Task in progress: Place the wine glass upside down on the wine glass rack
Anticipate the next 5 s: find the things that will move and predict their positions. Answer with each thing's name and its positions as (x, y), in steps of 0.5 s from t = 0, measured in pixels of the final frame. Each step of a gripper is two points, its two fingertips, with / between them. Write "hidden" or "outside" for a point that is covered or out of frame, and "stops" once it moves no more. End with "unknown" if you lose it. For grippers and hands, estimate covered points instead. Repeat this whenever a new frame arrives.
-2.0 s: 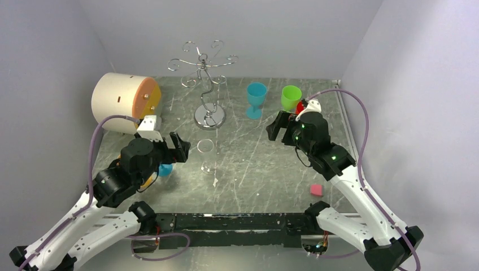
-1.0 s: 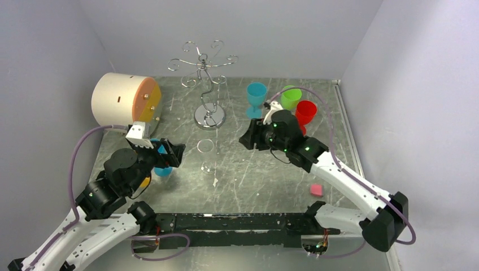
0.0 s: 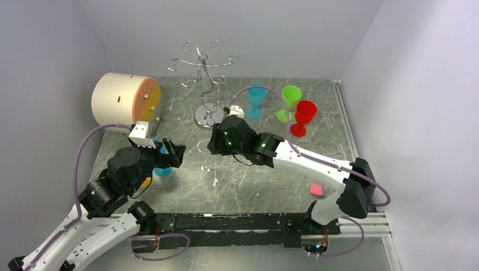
clear wine glass: (207, 156) (207, 156) (214, 154) (225, 143) (231, 138) (231, 138) (231, 137) (229, 136) (222, 130) (205, 113) (183, 101)
robot's left gripper: (163, 142)/(185, 145) (163, 142)/(185, 145) (166, 143)/(186, 147) (188, 141)/(202, 160) (206, 151)/(208, 172) (208, 154)/(207, 170) (210, 152)/(208, 165) (210, 158)/(209, 159) (207, 155)/(207, 156) (203, 146)/(204, 147) (193, 137)/(194, 138)
robot's right gripper: (208, 146)/(219, 145) (209, 146)/(216, 145) (222, 146)/(222, 146) (244, 129)/(245, 129) (245, 122)/(246, 122) (247, 121)/(247, 121) (243, 125)/(243, 125) (241, 122)/(245, 121) (245, 119)/(261, 116) (247, 123)/(262, 116) (235, 127)/(240, 119)

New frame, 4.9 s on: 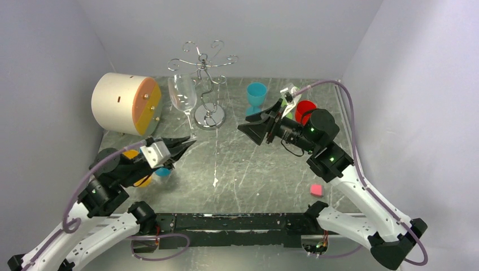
clear wine glass: (184, 100) (179, 111) (185, 118) (190, 124) (210, 122) (231, 102) (252, 81) (256, 53) (244, 35) (225, 43) (218, 42)
robot's left gripper: (195, 137)/(196, 138) (188, 143)/(189, 144) (193, 151)/(194, 152) (195, 153)/(196, 154) (191, 142)/(203, 161) (186, 141)/(203, 157) (181, 144)/(200, 158) stops
robot's right gripper: (238, 126)/(245, 117) (203, 141)/(206, 135) (195, 145)/(196, 140) (196, 144)/(196, 144) (202, 146)/(202, 146) (224, 121)/(224, 121) (254, 85)/(255, 85) (260, 43)/(261, 43) (246, 25)/(247, 26) (227, 33)/(227, 33) (219, 32)/(219, 32)

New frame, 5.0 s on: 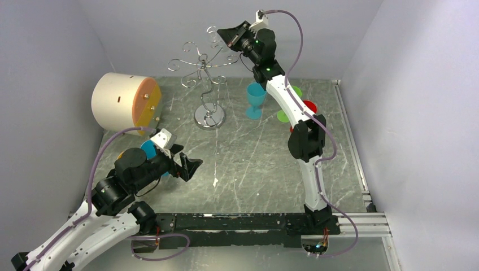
clear wine glass: (218, 42) (214, 41) (213, 47) (212, 49) (212, 50) (212, 52) (213, 53) (215, 54) (221, 52) (223, 50) (224, 49)
robot's right gripper: (218, 32)/(219, 32) (214, 31)/(215, 31) (212, 37)/(212, 37) (212, 38)/(212, 38) (212, 40)/(212, 40) (212, 41)/(212, 41) (214, 42)/(215, 43) (217, 43)/(217, 43) (223, 41)/(223, 41) (226, 39)/(226, 39) (227, 35)/(227, 35)

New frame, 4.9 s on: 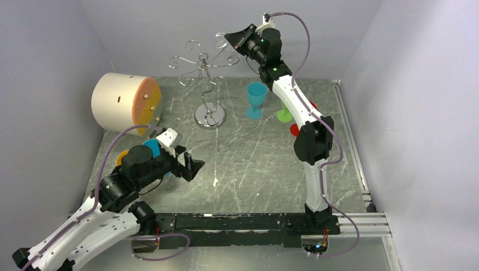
clear wine glass: (224, 49) (223, 51) (223, 52) (224, 55) (225, 60) (221, 63) stops
robot's left gripper: (187, 148)/(204, 161) (186, 148)/(204, 162) (186, 148)/(204, 162) (186, 148)/(204, 162) (186, 148)/(204, 162) (186, 148)/(204, 162) (186, 148)/(203, 162) (170, 145)/(191, 153) (154, 147)/(175, 145) (159, 150)/(175, 149) (159, 145)/(169, 144)
robot's right gripper: (227, 36)/(227, 36) (225, 38)/(226, 38) (224, 38)/(225, 38) (224, 38)/(225, 39) (223, 37)/(226, 39) (222, 36)/(227, 40) (223, 35)/(231, 40) (239, 51)/(249, 55) (251, 79)/(266, 81) (252, 94)/(267, 94) (253, 101)/(268, 100)

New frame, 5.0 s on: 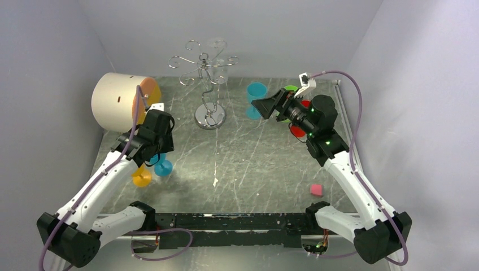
blue plastic goblet: (158, 156) (158, 155) (160, 152) (177, 145) (183, 138) (186, 141) (188, 146) (189, 146) (190, 146) (191, 147) (196, 128)
robot's left gripper: (159, 145)/(169, 144) (166, 147)/(170, 146) (168, 146)/(169, 146) (177, 140)/(177, 140) (181, 134)/(182, 135) (181, 141)/(182, 141) (183, 145)/(183, 145) (185, 146)/(186, 147) (186, 143)/(188, 144) (174, 134)/(188, 142) (153, 129)/(175, 139)
robot's right gripper: (253, 101)/(268, 100) (253, 102)/(268, 101) (255, 100)/(271, 100) (257, 100)/(276, 96) (223, 140)/(233, 119) (218, 162)/(218, 152) (214, 160)/(214, 154) (212, 160)/(211, 156) (209, 166)/(208, 166) (207, 169)/(207, 168) (206, 170)/(206, 170)

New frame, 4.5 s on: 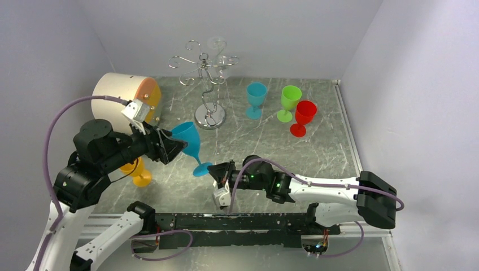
blue plastic goblet: (191, 147) (196, 127) (201, 106) (213, 85) (256, 56) (254, 56) (244, 53) (241, 54) (237, 55) (234, 56) (233, 56)
robot's left gripper: (172, 133)/(188, 142) (153, 129)/(174, 139) (160, 137)/(181, 144) (166, 143)/(187, 149) stops
robot's right gripper: (207, 169)/(207, 169) (206, 168)/(206, 168) (202, 141)/(203, 141) (211, 99)/(212, 99) (262, 55)/(262, 55) (257, 55)/(257, 55) (250, 50)/(250, 50) (244, 51)/(244, 51) (240, 54)/(241, 54) (237, 53)/(238, 54) (235, 54)/(235, 54)

